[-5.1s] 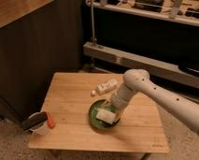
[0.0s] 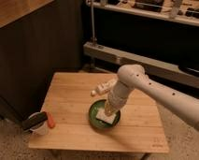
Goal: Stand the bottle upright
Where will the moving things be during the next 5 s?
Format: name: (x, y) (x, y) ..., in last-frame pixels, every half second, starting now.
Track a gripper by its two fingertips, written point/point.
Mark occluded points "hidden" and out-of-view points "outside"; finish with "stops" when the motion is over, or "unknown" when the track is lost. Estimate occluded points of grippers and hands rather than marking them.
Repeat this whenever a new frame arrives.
robot's right gripper: (109, 116)/(104, 112) (108, 116)/(104, 112) (108, 116)/(104, 112) (108, 117)/(104, 113) (108, 117)/(104, 113) (108, 117)/(104, 113) (108, 118)/(104, 114) (108, 118)/(104, 114) (109, 119)/(103, 114) (112, 113)/(99, 100) (114, 101)/(100, 85)

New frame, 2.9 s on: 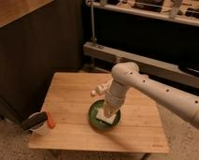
robot's right gripper: (108, 118)/(104, 114) (108, 118)/(104, 114) (108, 118)/(104, 114) (112, 116)/(99, 105) (113, 103)/(99, 87) (113, 94)/(101, 76) (107, 86)/(97, 69) (104, 83)/(94, 67) (103, 84)/(93, 70) (104, 88)/(94, 75) (104, 92)/(94, 79)

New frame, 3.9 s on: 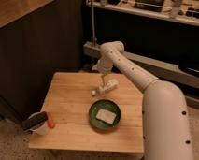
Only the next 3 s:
robot's right gripper: (103, 84)/(93, 70) (104, 87)/(94, 74) (104, 92)/(94, 79) (104, 93)/(94, 80) (104, 94)/(94, 81) (104, 94)/(93, 82) (104, 95)/(93, 82)

